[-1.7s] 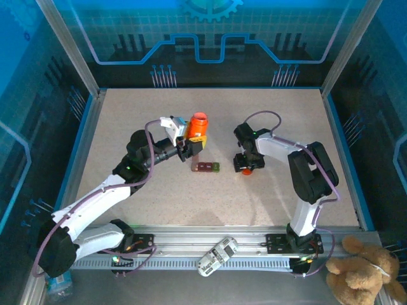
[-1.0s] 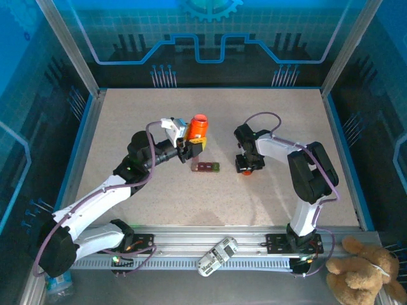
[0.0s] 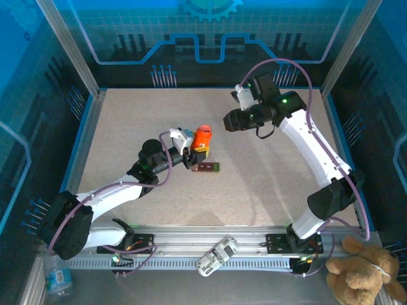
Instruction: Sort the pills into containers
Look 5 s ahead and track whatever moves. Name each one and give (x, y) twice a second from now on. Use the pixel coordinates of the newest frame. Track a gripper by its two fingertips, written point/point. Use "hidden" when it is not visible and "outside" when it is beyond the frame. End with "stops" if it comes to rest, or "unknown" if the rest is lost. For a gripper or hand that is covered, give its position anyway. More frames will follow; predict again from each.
orange pill bottle: (202, 139) (205, 143) (209, 146) (211, 149) (211, 150) (211, 150) (212, 150) (212, 148) (214, 146) (217, 146) (218, 147)
orange bottle cap: (231, 125) (225, 130) (220, 136) (217, 140) (217, 141) (217, 142) (216, 141) (217, 139) (218, 138) (221, 137) (222, 138)
robot's left gripper: (201, 138)/(208, 147) (206, 142)/(212, 152) (208, 145)/(214, 156) (209, 146)/(215, 156) (210, 147)/(215, 158) (208, 149)/(214, 159) (208, 149)/(214, 159) (210, 145)/(216, 155) (211, 145)/(217, 155) (217, 147)/(221, 157) (219, 149)/(223, 159)
robot's right gripper: (226, 126)/(235, 124) (222, 128)/(230, 126) (219, 136)/(226, 132) (216, 143)/(224, 139) (213, 145)/(220, 141) (212, 147)/(220, 144) (210, 145)/(219, 144) (206, 140)/(219, 139) (218, 118)/(233, 119) (227, 134)/(240, 127) (218, 141)/(229, 132)

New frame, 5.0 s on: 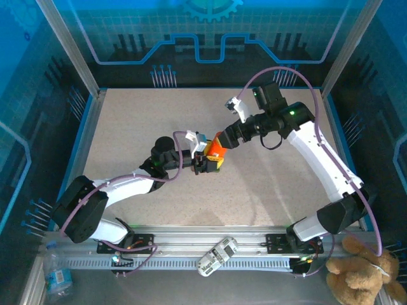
orange pill bottle: (218, 147) (218, 147) (215, 148) (212, 147) (214, 146) (216, 145) (217, 145) (216, 144) (213, 143) (209, 140) (211, 136)
orange bottle cap: (222, 138) (221, 138) (219, 139) (217, 138) (218, 137) (220, 136) (221, 135) (220, 135) (216, 134) (214, 131) (213, 126)
robot's left gripper: (219, 149)/(223, 159) (219, 149)/(222, 159) (217, 150)/(221, 159) (213, 148)/(218, 157) (215, 143)/(220, 153) (219, 146)/(222, 156) (220, 146)/(223, 156) (219, 146)/(222, 156) (214, 145)/(219, 154) (211, 142)/(217, 150) (212, 137)/(218, 146)
robot's right gripper: (218, 141)/(229, 132) (218, 141)/(225, 135) (216, 141)/(224, 137) (213, 137)/(222, 137) (219, 130)/(234, 130) (223, 134)/(237, 125) (219, 140)/(230, 132) (220, 139)/(226, 134) (214, 136)/(222, 135) (211, 132)/(220, 132) (220, 130)/(235, 129)

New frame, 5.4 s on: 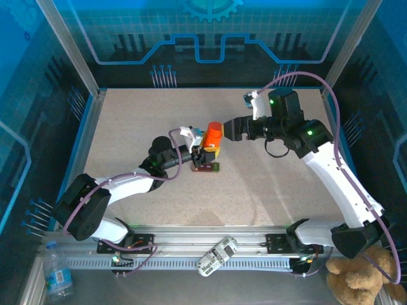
orange pill bottle: (212, 137) (212, 139) (212, 140) (213, 141) (213, 142) (212, 144) (211, 147) (211, 146) (211, 145) (211, 142) (211, 141)
orange bottle cap: (215, 128) (216, 130) (216, 131) (216, 131) (216, 133) (214, 135) (214, 137) (214, 137) (214, 135) (214, 132) (214, 132)
robot's left gripper: (213, 138)/(219, 148) (214, 141)/(219, 151) (214, 142)/(219, 151) (214, 142)/(219, 151) (215, 142)/(220, 152) (214, 146)/(219, 155) (213, 149)/(218, 157) (212, 147)/(218, 155) (212, 146)/(218, 154) (213, 142)/(218, 151) (213, 140)/(218, 149)
robot's right gripper: (223, 129)/(238, 125) (214, 128)/(228, 123) (212, 132)/(225, 127) (213, 132)/(221, 129) (214, 135)/(222, 131) (211, 138)/(219, 134) (212, 140)/(220, 137) (211, 137)/(220, 136) (211, 135)/(220, 135) (210, 134)/(222, 134) (222, 130)/(240, 127)

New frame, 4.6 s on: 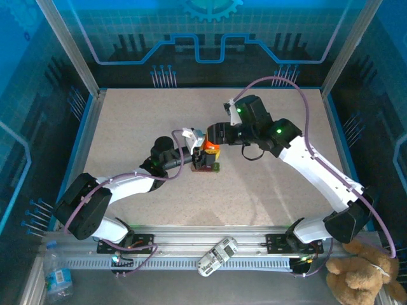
robot's right gripper: (210, 135)/(224, 134) (223, 129)/(241, 124) (214, 136)/(230, 126) (211, 139)/(223, 130) (212, 138)/(219, 133) (209, 136)/(218, 133) (208, 132)/(217, 130) (217, 135)/(234, 130) (211, 131)/(228, 121) (210, 137)/(225, 127) (211, 136)/(219, 130)

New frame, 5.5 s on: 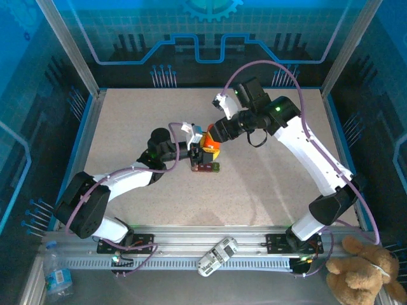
robot's right gripper: (211, 135)/(219, 130) (208, 134)/(218, 132) (212, 131)/(229, 129) (218, 125)/(236, 114) (211, 136)/(226, 123) (211, 136)/(223, 126) (211, 135)/(222, 125) (209, 133)/(221, 123) (213, 129)/(220, 124) stops

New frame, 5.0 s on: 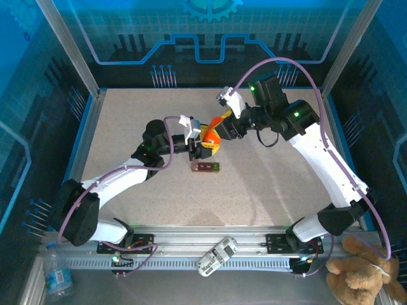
robot's right gripper: (215, 129)/(220, 121) (212, 126)/(219, 121) (212, 126)/(219, 123) (209, 126)/(218, 126) (210, 122)/(222, 121) (210, 122)/(225, 119) (211, 122)/(227, 119) (210, 125)/(223, 122) (213, 123)/(221, 122) (213, 127)/(220, 122) (211, 129)/(220, 124)

